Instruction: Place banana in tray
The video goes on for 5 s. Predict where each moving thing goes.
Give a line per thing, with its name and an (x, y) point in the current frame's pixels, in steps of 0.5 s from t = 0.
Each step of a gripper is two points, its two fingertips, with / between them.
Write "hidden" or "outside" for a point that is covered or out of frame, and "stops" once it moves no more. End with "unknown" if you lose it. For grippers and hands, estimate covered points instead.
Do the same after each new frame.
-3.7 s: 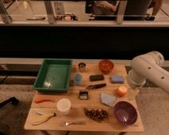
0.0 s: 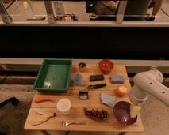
robot's right gripper: (133, 115)/(126, 96) (133, 119)/(126, 99) (123, 121)/(116, 100) (110, 121)/(101, 101) (94, 117)/(85, 98) (80, 121)/(69, 102) (66, 125)/(54, 106) (52, 130)/(39, 111) (48, 131)/(35, 113) (45, 130)/(34, 115) (43, 129)/(35, 118)

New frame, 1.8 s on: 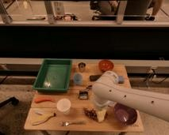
robot's right gripper: (100, 118)/(91, 99) (86, 119)/(75, 100) (71, 124)/(59, 105) (57, 127)/(45, 109) (47, 131)/(34, 113) (46, 131)/(35, 115) (44, 129)/(36, 117) (43, 129)/(35, 117) (41, 127)/(34, 119) (44, 129)/(31, 112) (44, 126)/(32, 110)

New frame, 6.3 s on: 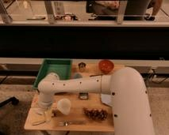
robot's right gripper: (46, 121)/(34, 107) (47, 120)/(34, 107) (48, 119)/(36, 106) (49, 120)/(37, 107) (49, 119)/(38, 108) (49, 120)/(39, 108) (51, 121)/(39, 108) (51, 122)/(39, 109) (52, 122)/(41, 109) (53, 122)/(41, 109) (53, 123)/(41, 109)

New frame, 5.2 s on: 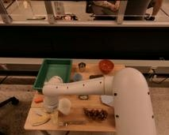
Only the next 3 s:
robot's right gripper: (54, 123)/(42, 110) (53, 123)/(41, 109) (51, 121)/(38, 109) (51, 120)/(37, 109) (52, 119)/(37, 109) (52, 119)/(37, 110) (49, 118)/(40, 112)

